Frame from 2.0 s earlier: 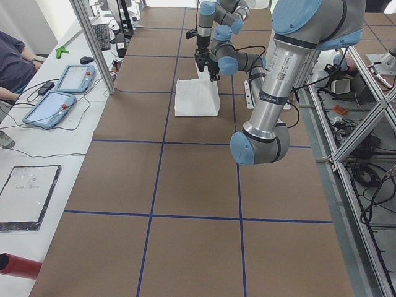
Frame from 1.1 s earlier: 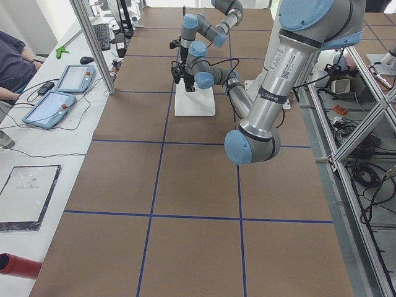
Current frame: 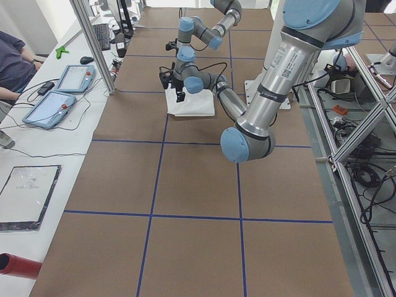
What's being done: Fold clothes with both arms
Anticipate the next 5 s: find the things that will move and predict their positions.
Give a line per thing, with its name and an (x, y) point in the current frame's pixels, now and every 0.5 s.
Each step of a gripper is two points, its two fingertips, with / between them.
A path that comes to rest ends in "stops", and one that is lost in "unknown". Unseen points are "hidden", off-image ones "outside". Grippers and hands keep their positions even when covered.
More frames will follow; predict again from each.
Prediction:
robot's left gripper: (178, 102)/(173, 89) (171, 104)/(168, 91) (166, 108)/(164, 95) (165, 110)/(162, 96) (161, 112)/(160, 98) (142, 133)/(148, 119) (129, 173)/(140, 157) (126, 195)/(139, 178) (140, 214)/(152, 194) (156, 221)/(164, 200) (161, 219)/(167, 197)
robot's right gripper: (176, 78)/(184, 73) (184, 85)/(189, 78) (185, 94)/(186, 85) (171, 96)/(172, 87) (158, 85)/(159, 77) (159, 51)/(158, 43) (176, 27)/(173, 20) (189, 17)/(186, 12) (192, 15)/(190, 10) (191, 12)/(192, 7) (196, 5)/(197, 1)

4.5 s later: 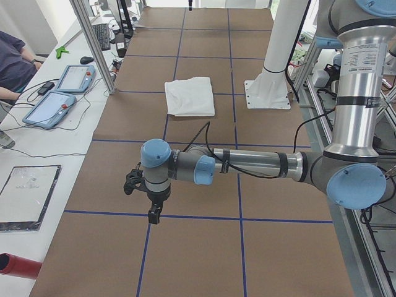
robot's right gripper: (191, 12)/(192, 7) (196, 5)/(197, 1) (198, 2)/outside (200, 5)/outside (203, 7)/(203, 2) (205, 8)/(204, 3) (204, 9)/(204, 4) (204, 9)/(204, 5) stops

